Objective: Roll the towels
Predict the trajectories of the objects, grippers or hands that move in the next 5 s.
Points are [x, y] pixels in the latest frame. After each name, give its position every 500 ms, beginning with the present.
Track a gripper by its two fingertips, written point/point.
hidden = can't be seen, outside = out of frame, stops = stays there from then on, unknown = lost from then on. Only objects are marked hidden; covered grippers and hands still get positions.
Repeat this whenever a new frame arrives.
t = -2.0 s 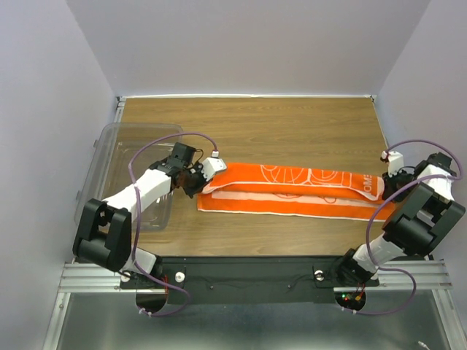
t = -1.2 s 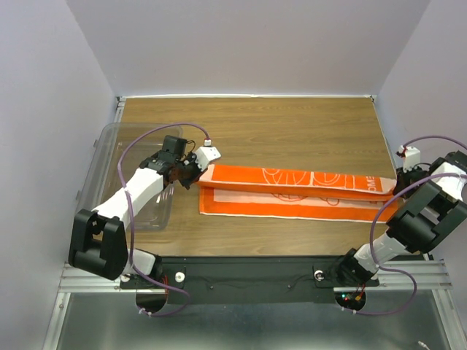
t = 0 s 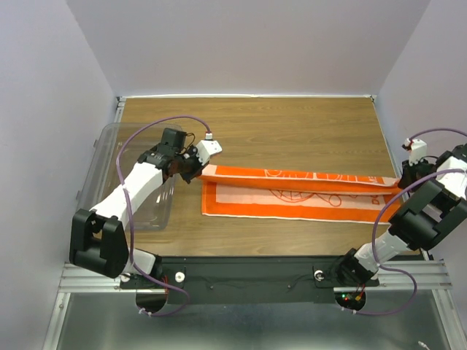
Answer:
orange patterned towel: [298, 193] [298, 194] [297, 196] [297, 196] [297, 196] [297, 194] [295, 185] [295, 185] [292, 181] [287, 175] [287, 174]
robot's left gripper: [201, 173]/[201, 173] [201, 177]/[201, 177] [199, 191]/[199, 191] [211, 203]/[212, 206] [212, 188]/[216, 195] [222, 190]/[224, 192] [221, 163]/[226, 166] [227, 162]/[231, 167] [227, 171]/[231, 175] [213, 164]/[219, 169] [209, 155]/[215, 162]
robot's right gripper: [400, 185]/[400, 185] [399, 187]/[399, 187] [393, 198]/[393, 198] [387, 203]/[400, 198] [393, 180]/[405, 175] [368, 199]/[375, 196] [369, 184]/[378, 182] [366, 181]/[375, 178] [361, 195]/[369, 192] [349, 176]/[358, 173] [369, 198]/[375, 190]

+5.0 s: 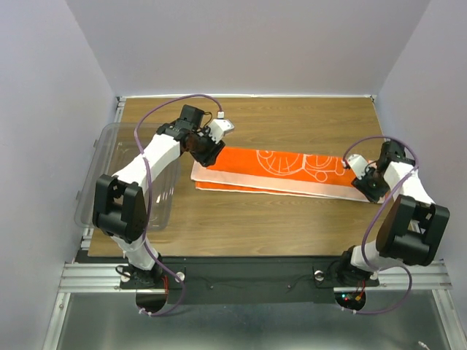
robot's left gripper: [209, 155]/[215, 163] [206, 156]/[212, 164] [201, 159]/[208, 167] [194, 163]/[200, 170] [191, 169]/[196, 175] [195, 169]/[200, 174] [196, 168]/[202, 173] [196, 167]/[202, 173] [197, 168]/[203, 173] [190, 174]/[197, 178] [189, 172]/[197, 176]
robot's right gripper: [370, 199]/[376, 192] [375, 204]/[380, 196] [377, 205]/[380, 199] [380, 200]/[380, 200] [384, 191]/[389, 186] [382, 191]/[388, 191] [378, 198]/[384, 199] [380, 199]/[386, 201] [379, 203]/[382, 203] [383, 197]/[383, 197] [383, 195]/[383, 195]

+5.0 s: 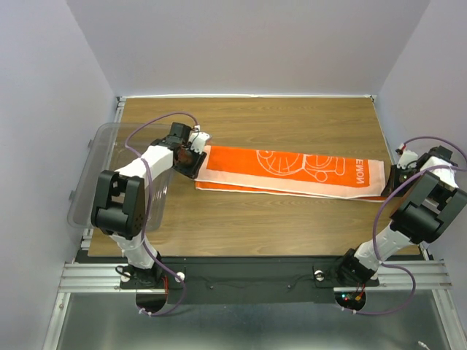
robot's left gripper: [189, 172]/[197, 176] [189, 175]/[196, 179] [194, 179]/[195, 180] [195, 172]/[195, 172] [197, 164]/[197, 164] [200, 162]/[200, 162] [200, 182]/[200, 182] [201, 188]/[201, 188] [201, 186]/[201, 186] [200, 183]/[200, 183] [199, 175]/[199, 175]
robot's right gripper: [383, 195]/[383, 195] [384, 194]/[384, 194] [384, 194]/[384, 194] [392, 181]/[392, 181] [397, 171]/[397, 171] [399, 169]/[399, 169] [400, 173]/[400, 173] [396, 182]/[396, 182] [392, 191]/[392, 191] [391, 198]/[391, 198] [397, 190]/[397, 190]

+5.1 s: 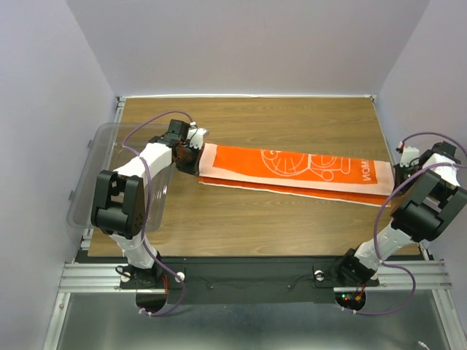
orange patterned towel: [295, 174] [294, 174] [294, 174] [294, 174] [293, 173] [290, 167] [280, 172] [280, 172] [285, 180] [267, 170] [262, 168]
robot's left gripper: [198, 174]/[198, 174] [198, 176]/[198, 176] [195, 178]/[199, 179] [201, 148]/[206, 150] [212, 157]/[214, 158] [215, 136]/[217, 136] [213, 121]/[218, 122] [237, 143]/[241, 145] [238, 148]/[242, 149] [221, 122]/[226, 124] [229, 138]/[238, 152]
robot's right gripper: [394, 195]/[394, 195] [388, 203]/[388, 203] [387, 204]/[391, 204] [392, 174]/[397, 174] [367, 177]/[370, 176] [361, 186]/[363, 185] [329, 203]/[330, 202] [328, 198]/[329, 197] [317, 215]/[319, 213] [276, 217]/[278, 216] [277, 197]/[281, 194]

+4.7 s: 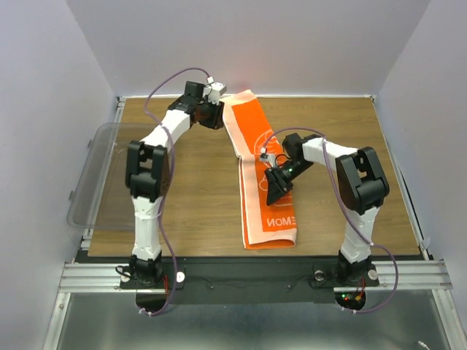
robot's left gripper: [218, 123]/[224, 125] [252, 186]/[255, 202] [266, 232]/[265, 247] [271, 237]/[271, 250] [273, 246]/[273, 246] [288, 244]/[288, 244] [275, 193]/[275, 193] [268, 180]/[268, 180] [267, 179]/[267, 179] [264, 160]/[266, 169] [238, 147]/[243, 153]
robot's right gripper: [267, 206]/[270, 204] [291, 183]/[296, 182] [302, 174]/[307, 174] [306, 173]/[311, 173] [307, 173]/[313, 173] [307, 169]/[316, 168] [309, 164]/[322, 164] [309, 165]/[323, 165] [309, 170]/[322, 170] [307, 180]/[319, 181] [294, 202]/[299, 203]

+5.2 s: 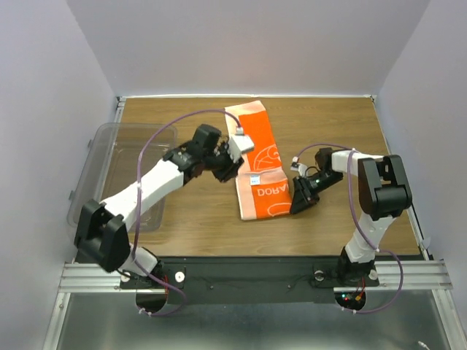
robot's left gripper: [233, 167]/[238, 175] [240, 201]/[242, 221] [250, 208]/[249, 226] [255, 210]/[255, 214] [260, 215]/[260, 216] [259, 216]/[259, 216] [258, 214]/[259, 215] [257, 213]/[258, 213] [234, 168]/[238, 174] [228, 193]/[231, 216] [242, 201]/[239, 222]
robot's right gripper: [290, 212]/[293, 213] [284, 210]/[289, 210] [292, 171]/[299, 170] [306, 151]/[318, 148] [319, 159]/[332, 141] [290, 218]/[293, 193] [265, 220]/[267, 197] [268, 217]/[269, 211] [262, 209]/[262, 207] [258, 206]/[258, 206] [257, 209]/[257, 209]

